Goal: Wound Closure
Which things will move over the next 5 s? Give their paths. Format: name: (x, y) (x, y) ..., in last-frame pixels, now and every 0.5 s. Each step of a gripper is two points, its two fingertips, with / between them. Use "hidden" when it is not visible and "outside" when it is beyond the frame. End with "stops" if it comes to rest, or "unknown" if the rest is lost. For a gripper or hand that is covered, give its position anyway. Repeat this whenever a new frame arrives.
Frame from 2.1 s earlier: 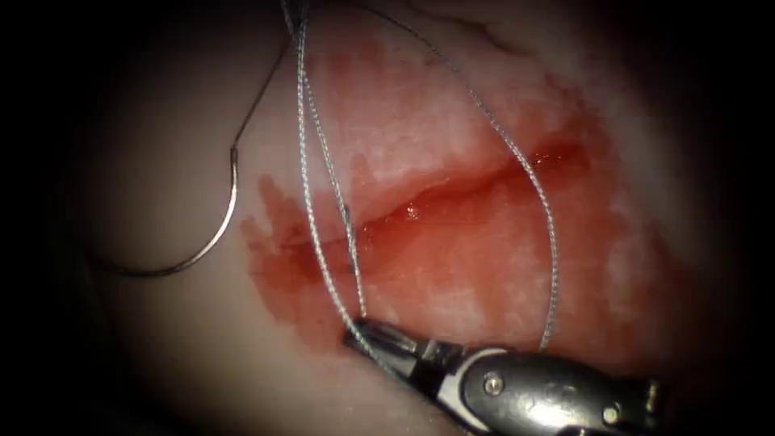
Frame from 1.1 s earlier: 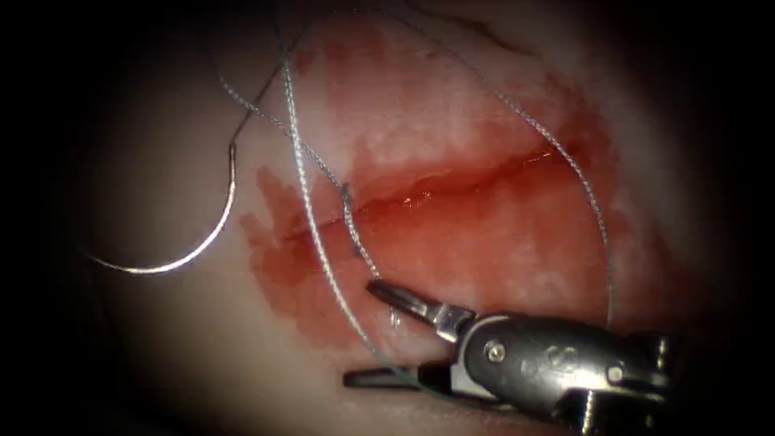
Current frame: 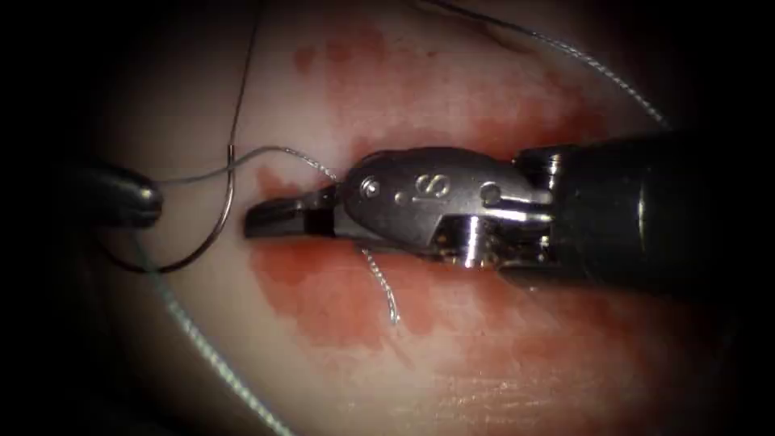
curved suture needle: (186, 237) (189, 237) (189, 237) (189, 237) (191, 237) (191, 236) (191, 236) (191, 236) (191, 236) (191, 236) (200, 252)
braided suture thread: (375, 236) (389, 237) (394, 239) (399, 241) (411, 245) (418, 248) (418, 248) (418, 248) (418, 248) (414, 248) (411, 253)
left gripper: (160, 197)/(159, 211) (262, 292)/(258, 305) (306, 306)/(302, 318) (282, 252)/(280, 264) (277, 229)/(274, 241) (277, 220)/(274, 233) (287, 233)/(285, 245) (291, 251)/(287, 262) (288, 252)/(285, 263) (288, 248)/(285, 260) (306, 315)/(301, 323)
right gripper: (247, 217)/(245, 231) (192, 188)/(190, 203) (165, 170)/(166, 183) (212, 168)/(218, 183) (244, 207)/(251, 218) (277, 255)/(289, 264) (311, 319)/(337, 323) (299, 292)/(390, 302) (341, 328)/(430, 327) (343, 309)/(381, 311) (334, 265)/(365, 270)

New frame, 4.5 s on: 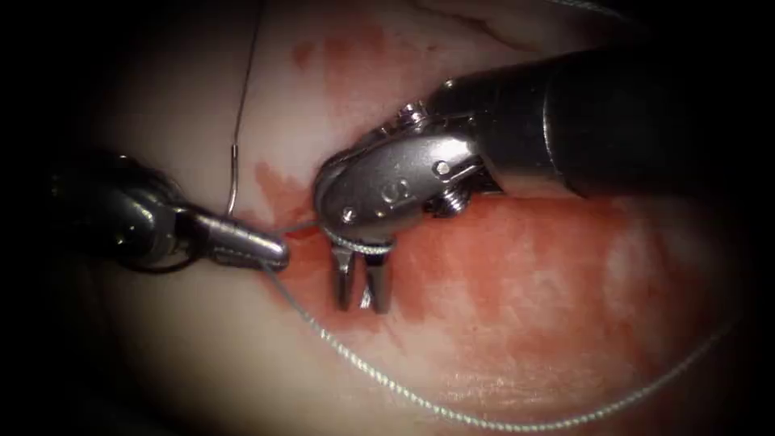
curved suture needle: (191, 236) (200, 252) (209, 268) (216, 281) (216, 284) (216, 286) (217, 279) (221, 266) (227, 260) (232, 254) (232, 254)
braided suture thread: (414, 248) (411, 253) (408, 257) (407, 260) (411, 260) (414, 260) (403, 257) (389, 253) (391, 251) (394, 248) (398, 246)
left gripper: (288, 248)/(285, 260) (306, 315)/(301, 323) (323, 382)/(318, 386) (337, 434)/(332, 434) outside outside outside outside outside (269, 342)/(264, 355) (274, 328)/(271, 342)
right gripper: (343, 309)/(381, 311) (334, 265)/(365, 270) (325, 221)/(348, 228) (316, 185)/(333, 194) (308, 181)/(325, 191) (303, 177)/(318, 185) (329, 137)/(341, 145) (355, 112)/(360, 119) (310, 180)/(313, 191) (265, 248)/(265, 263) (200, 241)/(202, 255)

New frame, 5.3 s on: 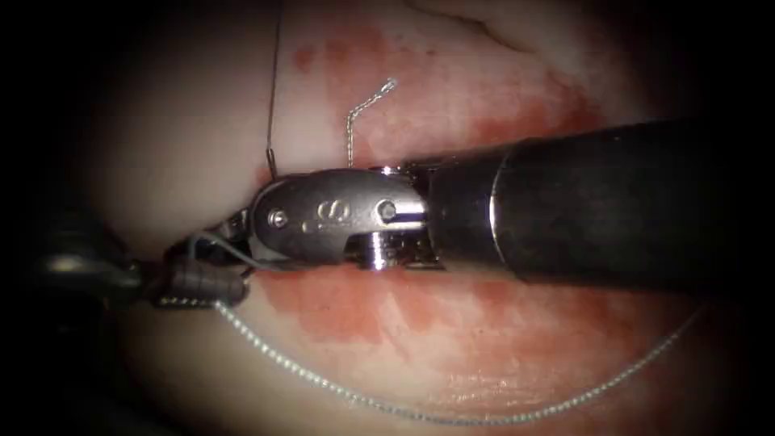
braided suture thread: (400, 242) (394, 228) (395, 223) (400, 226) (402, 225) (404, 223) (406, 222) (406, 224) (406, 226) (407, 222) (408, 214)
left gripper: (248, 282)/(246, 294) (216, 216)/(213, 226) (214, 220)/(211, 231) (261, 227)/(258, 241) (294, 232)/(292, 246) (327, 237)/(325, 250) (347, 238)/(345, 251) (316, 221)/(314, 234) (285, 205)/(282, 217) (280, 196)/(277, 208) (292, 192)/(289, 204)
right gripper: (163, 258)/(168, 271) (185, 297)/(193, 311) (226, 300)/(234, 314) (246, 293)/(254, 314) (279, 248)/(283, 295) (311, 204)/(311, 276) (331, 171)/(329, 263) (301, 185)/(305, 275) (271, 199)/(281, 287) (257, 212)/(270, 300) (252, 224)/(268, 314)

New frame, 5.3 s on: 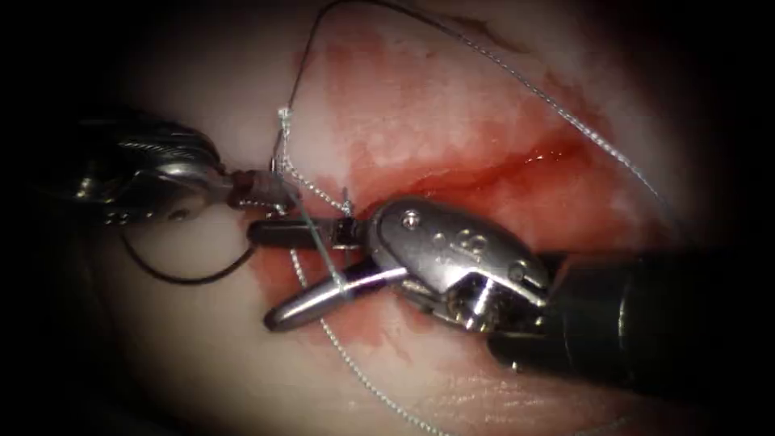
curved suture needle: (222, 247) (223, 248) (223, 249) (222, 250) (221, 252) (219, 252) (219, 252) (217, 260) (216, 267) stops
braided suture thread: (409, 210) (409, 211) (405, 215) (397, 219) (389, 223) (385, 224) (385, 224) (357, 231) (335, 231) (335, 216) (346, 194)
left gripper: (299, 189)/(297, 201) (323, 217)/(322, 229) (330, 260)/(326, 277) (326, 315)/(317, 339) (322, 369)/(307, 401) (365, 366)/(355, 416) (370, 362)/(368, 416) (285, 359)/(284, 388) (207, 338)/(207, 347) (186, 288)/(187, 297) (225, 239)/(226, 249)
right gripper: (249, 231)/(266, 322) (258, 185)/(262, 275) (283, 157)/(278, 245) (318, 142)/(309, 226) (354, 128)/(339, 208) (356, 131)/(339, 217) (355, 130)/(339, 219) (340, 93)/(320, 179) (288, 90)/(272, 151) (198, 150)/(197, 165) (169, 199)/(171, 215)

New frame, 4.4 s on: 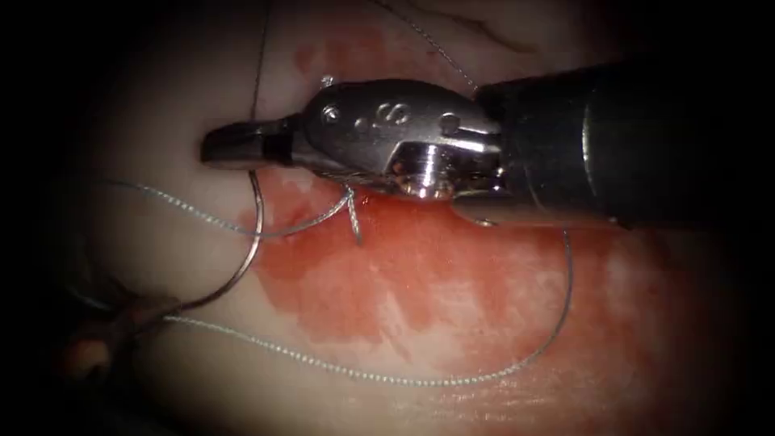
curved suture needle: (218, 269) (218, 268) (234, 279) (237, 279) (237, 279) (237, 279) (242, 271) (247, 266) (247, 266) (244, 292) (239, 319)
braided suture thread: (333, 222) (345, 194) (350, 194) (363, 194) (372, 199) (385, 203) (400, 206) (406, 202) (406, 203) (403, 193) (379, 166)
left gripper: (177, 300)/(178, 309) (222, 239)/(222, 248) (241, 241)/(242, 250) (274, 245)/(275, 255) (296, 262)/(298, 272) (299, 291)/(300, 300) (327, 315)/(328, 325) (363, 289)/(364, 299) (359, 297)/(360, 306) (333, 285)/(334, 295) (259, 174)/(261, 184)
right gripper: (205, 139)/(202, 154) (173, 195)/(174, 211) (154, 217)/(158, 232) (108, 204)/(108, 231) (66, 190)/(70, 252) (109, 167)/(111, 262) (220, 150)/(191, 253) (323, 120)/(282, 194) (318, 101)/(275, 165) (309, 124)/(287, 157) (324, 166)/(317, 179)

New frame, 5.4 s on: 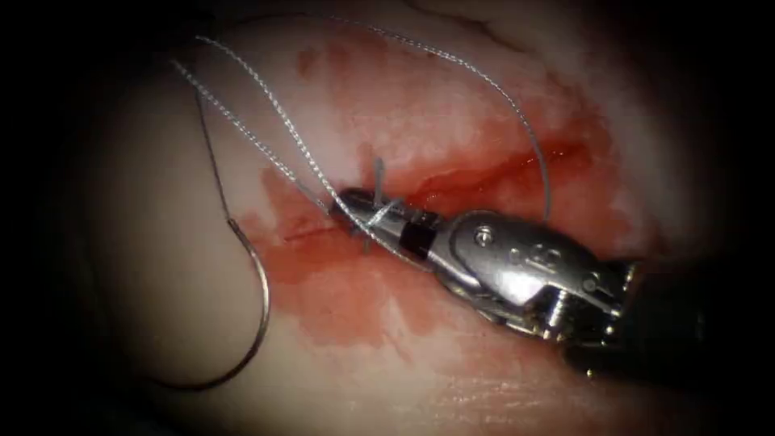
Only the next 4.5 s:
curved suture needle: (234, 332) (235, 337) (235, 336) (222, 326) (210, 283) (203, 264) (201, 263) (201, 263) (201, 263) (198, 252)
braided suture thread: (349, 139) (340, 144) (341, 149) (339, 154) (341, 155) (336, 151) (332, 149) (332, 149) (332, 149) (347, 147)
right gripper: (338, 195)/(331, 208) (331, 231)/(324, 244) (335, 247)/(332, 261) (345, 270)/(345, 293) (390, 299)/(400, 360) (411, 296)/(423, 383) (411, 276)/(420, 366) (409, 258)/(414, 343) (403, 259)/(404, 292) (387, 296)/(386, 312)

